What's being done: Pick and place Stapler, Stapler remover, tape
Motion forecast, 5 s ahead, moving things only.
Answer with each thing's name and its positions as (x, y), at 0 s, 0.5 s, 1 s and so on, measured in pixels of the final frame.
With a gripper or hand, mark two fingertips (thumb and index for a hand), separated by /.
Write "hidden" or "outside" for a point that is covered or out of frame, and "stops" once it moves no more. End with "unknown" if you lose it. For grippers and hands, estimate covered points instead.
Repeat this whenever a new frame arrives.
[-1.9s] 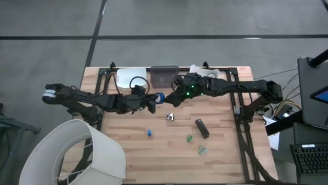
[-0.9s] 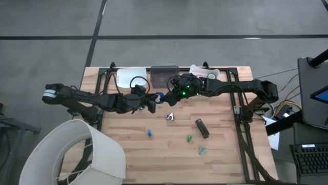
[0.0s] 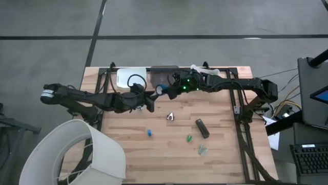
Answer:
blue tape roll: (161, 90) (165, 84) (176, 77) (187, 79) (196, 80) (201, 79) stops
robot's left gripper: (153, 90)/(157, 93) (150, 87)/(154, 90) (150, 89)/(154, 92) (153, 96)/(156, 100) (145, 99)/(147, 103) (137, 98)/(138, 101) stops
robot's right gripper: (162, 92)/(164, 91) (166, 85)/(168, 84) (176, 79)/(178, 78) (189, 79)/(191, 78) (197, 83)/(199, 82) (203, 77)/(206, 77) (198, 75)/(200, 75) (196, 75)/(199, 76) (200, 78)/(204, 78) (202, 71)/(207, 72) (197, 76)/(201, 76)

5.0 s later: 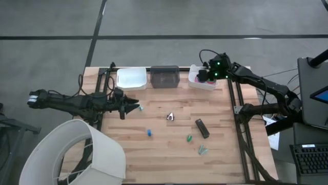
robot's left gripper: (137, 99)/(138, 103) (130, 100)/(131, 103) (127, 99)/(129, 102) (129, 102)/(130, 106) stops
robot's right gripper: (197, 76)/(201, 76) (192, 82)/(197, 81) (192, 80)/(197, 79) (191, 83)/(196, 83) (191, 84)/(196, 84) (190, 86)/(195, 85) (189, 90)/(194, 89) (189, 104)/(194, 102) (195, 120)/(200, 118) (198, 125)/(203, 123) (198, 127)/(204, 124)

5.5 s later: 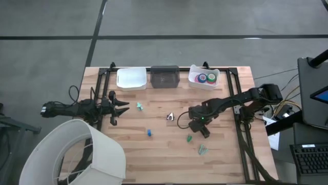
black stapler: (202, 128) (189, 112) (174, 82) (170, 79) (167, 77) stops
human hand: outside outside outside outside (180, 181)/(181, 171) (178, 179)/(178, 167) (176, 177)/(176, 165) outside outside outside outside
robot's right gripper: (198, 127)/(201, 125) (188, 119)/(192, 117) (172, 81)/(174, 79) (162, 71)/(163, 68) (166, 76)/(166, 72) (166, 76)/(165, 72) (165, 74)/(165, 69) (166, 85)/(168, 81) (168, 113)/(168, 110) (174, 122)/(174, 120) (188, 131)/(187, 129)

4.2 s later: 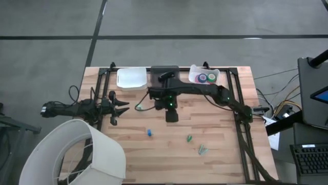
robot's right gripper: (171, 118)/(171, 115) (175, 124)/(174, 122) (192, 139)/(190, 135) (192, 140)/(187, 132) (191, 141)/(187, 134) (189, 143)/(186, 136) (190, 141)/(188, 136) (188, 140)/(186, 137) (177, 122)/(177, 120) (169, 92)/(169, 91) (168, 80)/(169, 79)

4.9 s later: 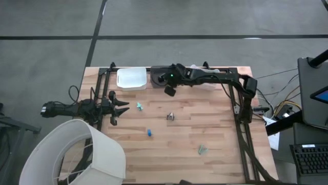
robot's left gripper: (129, 104)/(129, 108) (129, 104)/(129, 108) (129, 104)/(129, 108) (129, 104)/(129, 108) (129, 103)/(129, 107) (121, 94)/(119, 96) (113, 86)/(110, 86) (130, 99)/(128, 99) (138, 114)/(138, 115) (143, 119)/(144, 123) (149, 121)/(147, 127)
robot's right gripper: (168, 81)/(168, 79) (170, 82)/(171, 80) (169, 81)/(171, 79) (169, 81)/(172, 77) (159, 87)/(160, 86) (161, 87)/(161, 87) (165, 89)/(165, 89) (160, 92)/(160, 92) (163, 94)/(163, 94) (162, 102)/(162, 102) (163, 106)/(163, 106)

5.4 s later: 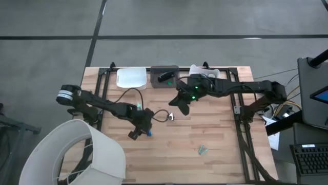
blue mini stapler: (149, 133) hidden hidden hidden (161, 104) (163, 80) (162, 82) stops
robot's left gripper: (151, 127)/(147, 133) (153, 131)/(148, 136) (152, 132)/(149, 136) (154, 127)/(153, 129) (160, 104)/(161, 106) (160, 78)/(161, 80) (158, 80)/(160, 81) (159, 81)/(161, 84) (145, 98)/(145, 102) (136, 102)/(137, 107) (139, 103)/(140, 108)
robot's right gripper: (169, 105)/(169, 105) (178, 105)/(178, 105) (178, 105)/(178, 105) (178, 105)/(178, 105) (178, 104)/(178, 104) (178, 102)/(178, 102) (178, 101)/(178, 101) stops

